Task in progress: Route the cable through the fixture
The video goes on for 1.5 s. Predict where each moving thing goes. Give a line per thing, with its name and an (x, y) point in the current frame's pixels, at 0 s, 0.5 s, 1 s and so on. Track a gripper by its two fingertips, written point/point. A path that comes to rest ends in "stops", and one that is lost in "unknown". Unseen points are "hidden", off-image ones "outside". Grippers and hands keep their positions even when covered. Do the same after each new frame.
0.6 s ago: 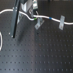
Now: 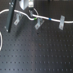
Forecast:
white cable with colored bands: (35, 16) (35, 15) (37, 16) (38, 15)
robot gripper: (32, 16)/(33, 16) (32, 15)/(34, 14) (37, 15)/(38, 15) (38, 15)/(40, 14)

